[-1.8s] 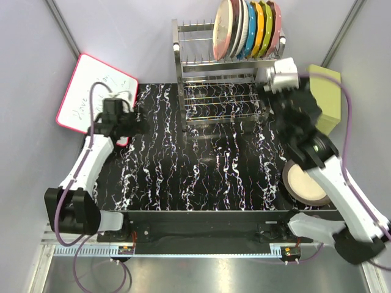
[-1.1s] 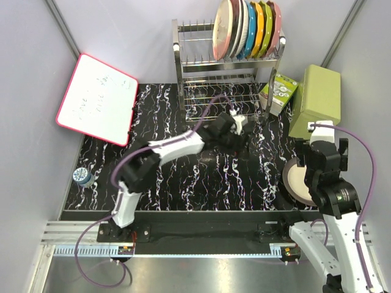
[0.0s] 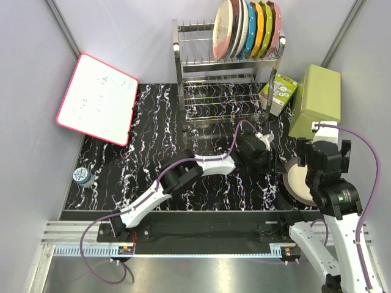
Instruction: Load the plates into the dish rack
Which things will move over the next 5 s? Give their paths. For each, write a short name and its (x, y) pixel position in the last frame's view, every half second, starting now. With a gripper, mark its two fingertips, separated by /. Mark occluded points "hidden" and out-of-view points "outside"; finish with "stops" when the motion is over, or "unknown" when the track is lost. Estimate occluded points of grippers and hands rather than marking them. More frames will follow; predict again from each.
cream plate with dark metallic rim: (307, 181) (308, 181) (285, 179) (235, 168) (216, 172) (214, 172) (213, 171) (215, 163) (223, 141) (217, 88) (211, 27)
robot's left gripper: (278, 172)/(286, 171) (284, 174)/(285, 174) (265, 174)/(265, 174) (210, 162)/(210, 162) (185, 166)/(193, 163) (181, 169)/(194, 164) (187, 170)/(196, 166) (188, 169)/(199, 164) (145, 110)/(164, 110) (131, 120)/(152, 120) (129, 131)/(149, 128)
robot's right gripper: (310, 152)/(338, 154) (312, 152)/(340, 155) (308, 153)/(335, 154) (264, 150)/(285, 146) (240, 171)/(254, 177) (234, 166)/(243, 173) (228, 166)/(235, 171) (231, 165)/(231, 165) (246, 132)/(246, 132) (249, 67)/(249, 67) (224, 21)/(224, 21)

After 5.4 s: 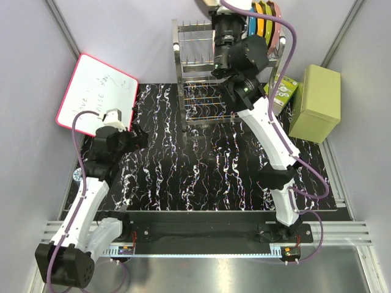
cream plate with dark metallic rim: (214, 4) (219, 13) (216, 21) (215, 23) (214, 24) (212, 26) (213, 26) (215, 27) stops
robot's left gripper: (127, 138)/(147, 134) (127, 138)/(147, 134) (129, 139)/(149, 135) (128, 139)/(148, 135) (129, 140)/(149, 136) (129, 140)/(149, 136) (131, 141)/(150, 137) (131, 141)/(150, 137) (131, 141)/(151, 137) (125, 121)/(147, 122) (122, 105)/(145, 105)
robot's right gripper: outside (240, 1)/(240, 1) (226, 14)/(226, 14) (225, 23)/(225, 23) (225, 27)/(225, 27) (221, 32)/(221, 32) (221, 30)/(221, 30) (219, 30)/(220, 30) (218, 23)/(224, 23) (230, 50)/(255, 46) (264, 115)/(289, 111)

